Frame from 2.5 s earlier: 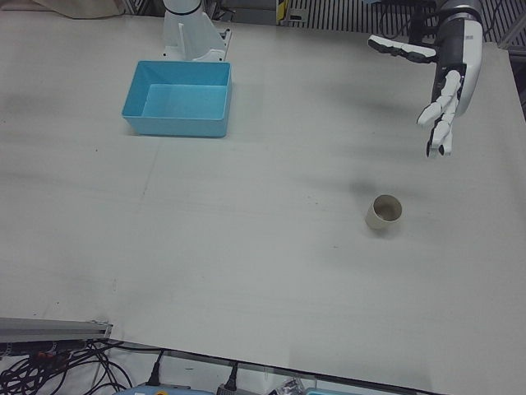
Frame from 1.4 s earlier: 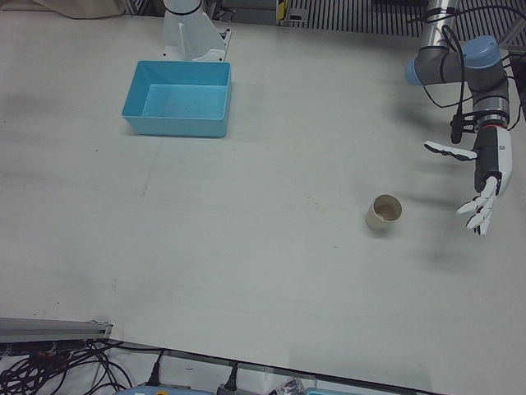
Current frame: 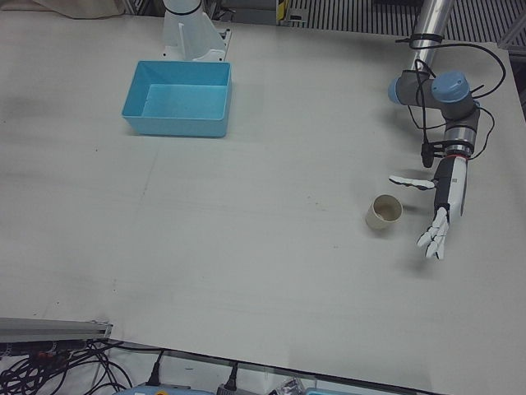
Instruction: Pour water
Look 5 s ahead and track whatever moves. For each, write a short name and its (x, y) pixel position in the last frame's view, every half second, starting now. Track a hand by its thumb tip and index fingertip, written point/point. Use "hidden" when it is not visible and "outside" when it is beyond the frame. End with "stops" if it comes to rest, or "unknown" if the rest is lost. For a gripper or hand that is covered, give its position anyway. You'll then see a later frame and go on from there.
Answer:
right robot hand: (390, 178)/(418, 244) (385, 179)/(412, 243) (381, 179)/(407, 242) (382, 179)/(407, 242) (379, 179)/(408, 248) (370, 181)/(397, 249) (362, 183)/(387, 249) (358, 183)/(381, 247) (355, 185)/(378, 247) (357, 186)/(382, 249) (360, 186)/(387, 251)

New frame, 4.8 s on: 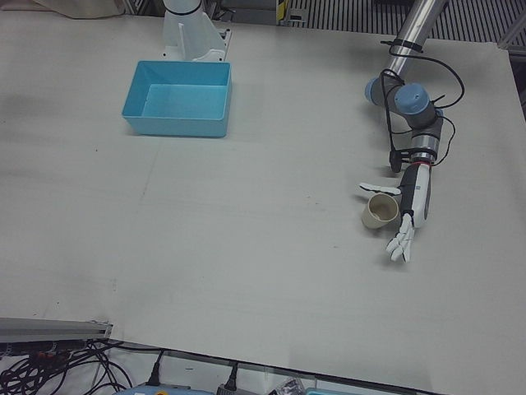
grey-beige cup: (381, 211) (381, 211) (381, 211) (380, 211) (380, 211) (380, 211) (378, 211) (374, 209) (369, 207) (350, 197) (327, 184)
right robot hand: (360, 185)/(387, 250) (359, 187)/(386, 251) (358, 189)/(385, 252) (357, 191)/(382, 249) (357, 193)/(378, 240) (357, 195)/(375, 232) (355, 196)/(370, 226) (350, 196)/(366, 224) (345, 196)/(361, 222) (331, 187)/(341, 213) (314, 175)/(319, 201)

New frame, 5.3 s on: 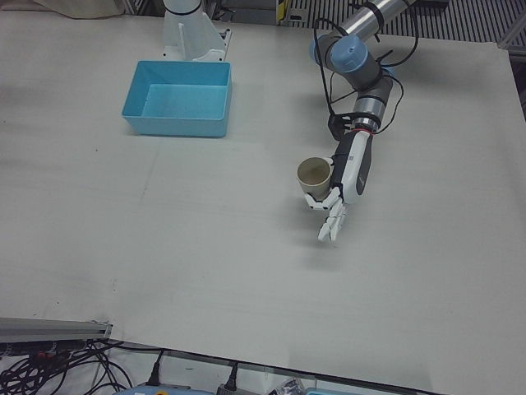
grey-beige cup: (315, 178) (294, 177) (274, 176) (256, 175) (252, 174) (248, 174) stops
right robot hand: (305, 170)/(307, 195) (285, 168)/(286, 194) (265, 167)/(265, 194) (248, 165)/(247, 193) (244, 165)/(243, 192) (240, 164)/(238, 191) stops

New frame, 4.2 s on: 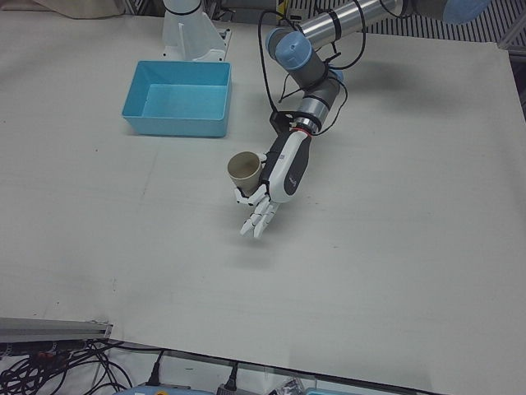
grey-beige cup: (246, 173) (245, 172) (244, 171) (243, 171) (242, 171) (241, 170) (240, 170) (235, 169) (225, 168) (211, 171) (195, 173)
right robot hand: (238, 163)/(236, 189) (237, 162)/(235, 189) (236, 162)/(234, 189) (235, 161)/(233, 188) (234, 161)/(232, 187) (233, 161)/(231, 187) (232, 160)/(231, 186) (227, 159)/(225, 186) (218, 157)/(214, 185) (204, 160)/(200, 186) (190, 162)/(185, 187)

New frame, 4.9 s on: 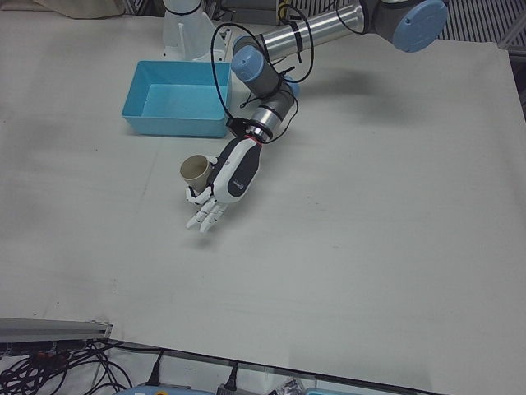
grey-beige cup: (198, 174) (181, 171) (163, 167) (137, 163) (112, 160) (112, 160) (112, 160) (111, 158) (110, 155) (107, 152) (106, 150)
white cup with cream interior: hidden hidden hidden hidden hidden hidden (35, 130) (32, 126) (30, 122) (13, 112) (0, 103)
right robot hand: (192, 163)/(188, 188) (176, 160)/(171, 184) (160, 157)/(154, 180) (135, 153)/(127, 175) (112, 150)/(102, 171) (112, 150)/(102, 172) (112, 150)/(102, 171) (111, 148)/(101, 169) (110, 146)/(99, 167) (107, 142)/(97, 163) (106, 140)/(95, 162)
left robot hand: outside outside outside outside outside outside (63, 123)/(41, 148) (61, 119)/(39, 144) (58, 115)/(35, 140) (41, 103)/(16, 131) (28, 94)/(0, 123)

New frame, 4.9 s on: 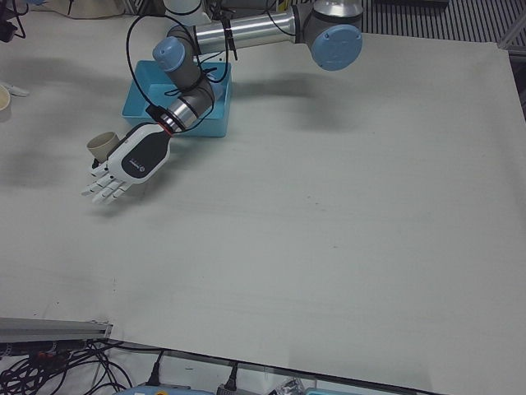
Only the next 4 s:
grey-beige cup: (105, 149) (109, 155) (114, 161) (119, 173) (174, 187) (231, 202) (276, 210) (312, 214) (348, 217)
right robot hand: (105, 139)/(95, 160) (109, 145)/(98, 167) (114, 150)/(102, 174) (118, 162)/(104, 188) (171, 176)/(160, 202) (226, 191)/(218, 217) (269, 199)/(263, 225) (305, 202)/(300, 228) (341, 206)/(337, 232)

